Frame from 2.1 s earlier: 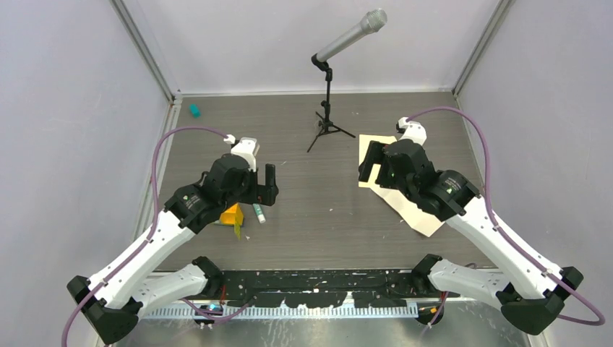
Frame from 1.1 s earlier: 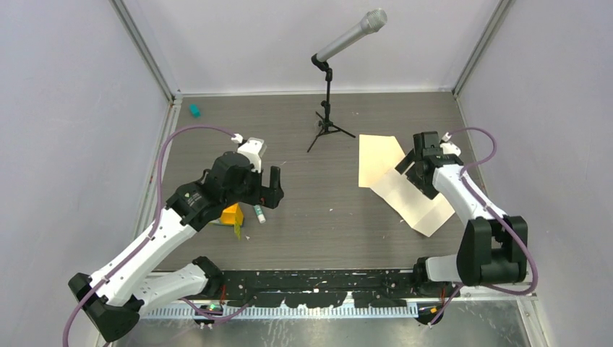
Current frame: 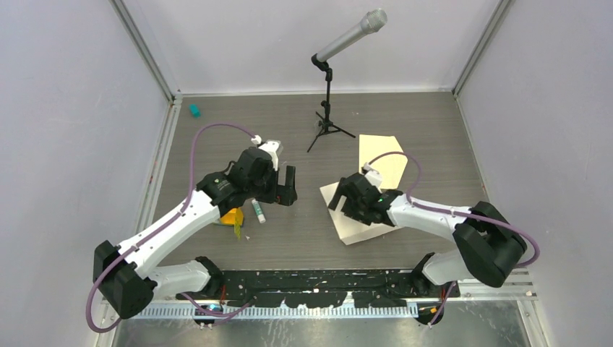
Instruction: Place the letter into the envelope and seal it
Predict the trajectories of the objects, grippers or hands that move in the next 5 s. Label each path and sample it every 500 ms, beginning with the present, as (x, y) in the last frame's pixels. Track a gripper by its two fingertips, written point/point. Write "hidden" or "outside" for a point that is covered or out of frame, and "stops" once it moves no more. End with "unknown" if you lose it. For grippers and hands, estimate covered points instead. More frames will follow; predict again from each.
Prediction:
cream letter sheet: (360, 211) (357, 215) (357, 215) (352, 210) (339, 196) (330, 181) (322, 176) (322, 173) (323, 172) stops
robot's left gripper: (269, 191)/(296, 196) (268, 195)/(295, 197) (267, 194)/(294, 196) (269, 195)/(295, 197) (288, 187)/(309, 192) (300, 180)/(317, 186) (298, 178)/(314, 186) (311, 172)/(316, 178) (312, 173)/(313, 174) (308, 172)/(308, 172) (306, 168)/(306, 168)
robot's right gripper: (331, 206)/(354, 216) (359, 192)/(383, 208) (383, 224)/(400, 241) (382, 230)/(383, 231) (358, 181)/(358, 181) (336, 166)/(336, 167) (330, 159)/(330, 160) (326, 155)/(326, 155) (330, 157)/(331, 157) (335, 156)/(355, 157) (329, 162)/(341, 163)

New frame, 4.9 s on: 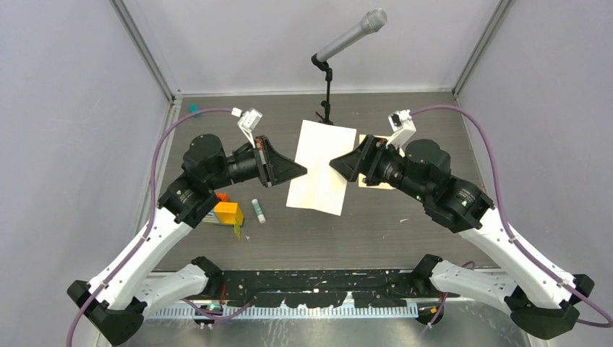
cream letter sheet: (322, 167) (320, 168) (326, 159) (320, 156) (313, 148) (307, 143) (302, 145) (295, 153) (293, 159) stops
robot's left gripper: (306, 168)/(306, 168) (301, 169)/(307, 172) (265, 155)/(278, 159) (292, 159)/(298, 158) (302, 163)/(304, 164) (305, 161)/(305, 161) (300, 162)/(300, 162) (292, 170)/(292, 170) (289, 177)/(290, 177) stops
robot's right gripper: (331, 162)/(349, 162) (330, 163)/(330, 163) (337, 154)/(337, 154) (322, 148)/(322, 148) (306, 137)/(306, 137) (305, 136)/(306, 136) (332, 138)/(344, 143) (382, 151)/(399, 166) (395, 158)/(407, 175) (397, 156)/(408, 172) (395, 156)/(400, 164)

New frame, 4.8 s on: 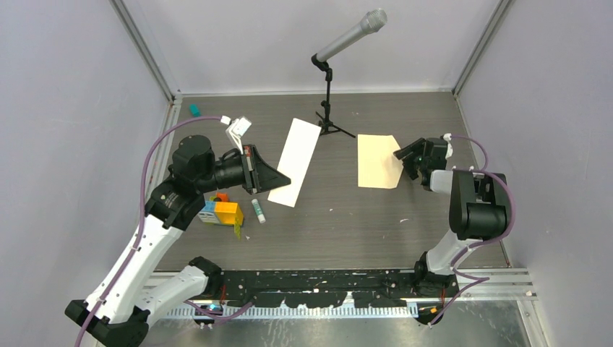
cream letter sheet: (294, 162) (293, 167) (292, 172) (293, 175) (294, 174) (299, 169) (306, 165) (311, 167) (316, 168) (321, 168) (326, 172)
tan envelope: (379, 161) (376, 162) (357, 189) (334, 210) (326, 214) stops
robot's left gripper: (290, 179)/(291, 179) (290, 181)/(290, 181) (290, 186)/(290, 186) (293, 187)/(293, 187) (293, 188)/(293, 187) (298, 184)/(298, 184) (306, 181)/(306, 181) (308, 181)/(308, 181) (314, 184)/(314, 184) (319, 183)/(319, 183) (317, 185)/(319, 183)
robot's right gripper: (395, 153)/(403, 165) (395, 162)/(396, 163) (377, 178)/(377, 179) (354, 207)/(354, 207) (344, 204)/(354, 211) (333, 177)/(347, 184) (313, 173)/(322, 177) (331, 171)/(338, 175) (320, 169)/(329, 174) (322, 166)/(325, 168) (331, 169)/(331, 169)

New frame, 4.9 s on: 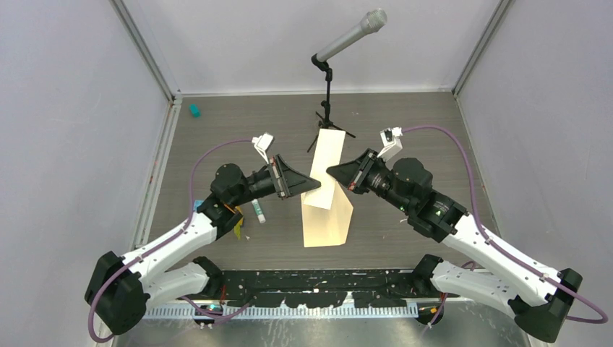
cream letter sheet: (325, 170) (336, 187) (344, 201) (344, 204) (345, 204) (340, 208) (339, 210) (341, 213) (342, 216) stops
robot's left gripper: (319, 183)/(320, 182) (292, 202)/(304, 198) (293, 211)/(304, 209) (300, 210)/(304, 209) (302, 209)/(306, 208) (304, 216)/(306, 216) (306, 225)/(306, 225) (311, 230)/(312, 230) stops
robot's right gripper: (329, 169)/(329, 169) (347, 179)/(348, 179) (347, 201)/(347, 201) (347, 203)/(347, 203) (350, 205)/(350, 206) (343, 209)/(343, 209) (345, 209)/(345, 209) (343, 212)/(343, 212) (345, 218)/(345, 218) stops

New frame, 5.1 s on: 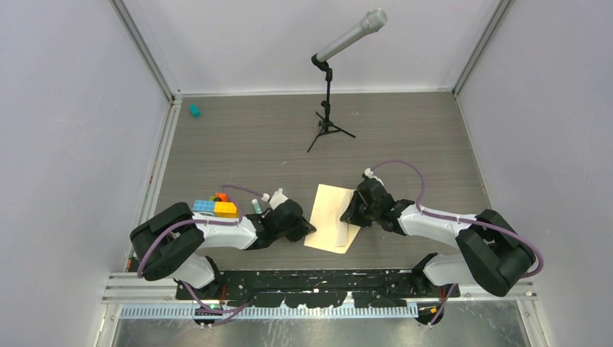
cream letter sheet: (342, 219) (341, 219) (340, 220) (339, 220) (340, 219) (337, 219) (332, 218) stops
robot's left gripper: (314, 228)/(314, 228) (313, 229)/(313, 229) (313, 229)/(313, 229) (313, 229)/(314, 229) (311, 230)/(311, 230) (304, 222)/(307, 221) (301, 222)/(305, 221) (307, 224)/(309, 224) (303, 220)/(307, 220) (304, 214)/(308, 213) (308, 212)/(311, 212)

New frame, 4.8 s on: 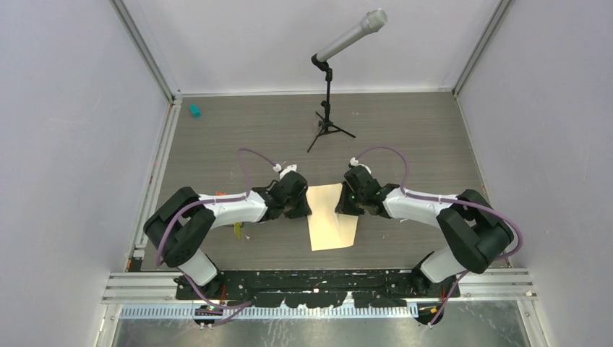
white and green glue stick: hidden hidden (259, 211) (259, 211) (259, 211) (259, 211) (259, 211) (259, 211) (260, 210) (275, 203) (291, 192)
robot's left gripper: (307, 213)/(311, 212) (309, 212)/(313, 211) (307, 209)/(311, 208) (308, 203)/(311, 203) (310, 203)/(314, 202) (304, 204)/(310, 203) (261, 200)/(275, 195) (247, 210)/(259, 206) (256, 207)/(260, 205) (273, 198)/(275, 195) (289, 189)/(291, 186)
robot's right gripper: (336, 211)/(338, 211) (334, 210)/(336, 211) (335, 195)/(344, 197) (329, 193)/(342, 197) (324, 190)/(337, 196) (325, 182)/(340, 189) (335, 188)/(351, 194) (336, 191)/(351, 197) (338, 192)/(353, 197) (330, 193)/(345, 195) (305, 198)/(320, 197)

